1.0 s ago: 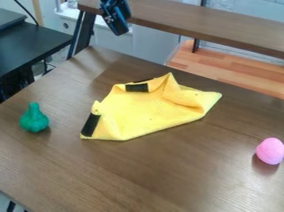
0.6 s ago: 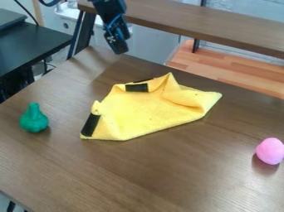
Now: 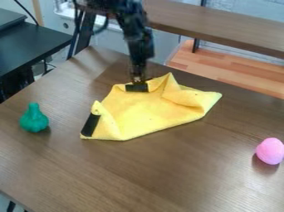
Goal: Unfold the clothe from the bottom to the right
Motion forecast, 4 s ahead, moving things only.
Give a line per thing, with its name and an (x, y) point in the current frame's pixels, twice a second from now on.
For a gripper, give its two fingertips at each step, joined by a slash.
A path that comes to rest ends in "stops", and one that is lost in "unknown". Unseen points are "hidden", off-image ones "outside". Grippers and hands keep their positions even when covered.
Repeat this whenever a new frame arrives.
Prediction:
yellow cloth with black tabs: (148, 108) (148, 108) (148, 108) (148, 106) (148, 105) (150, 113) (153, 123) (156, 134) (157, 139)
black robot gripper: (138, 86)/(140, 80) (139, 92)/(141, 84) (138, 98)/(141, 89) (139, 94)/(141, 90) (142, 82)/(144, 79) (159, 103)/(160, 99) (171, 135)/(172, 131) (183, 168)/(184, 163) (191, 186)/(187, 177)

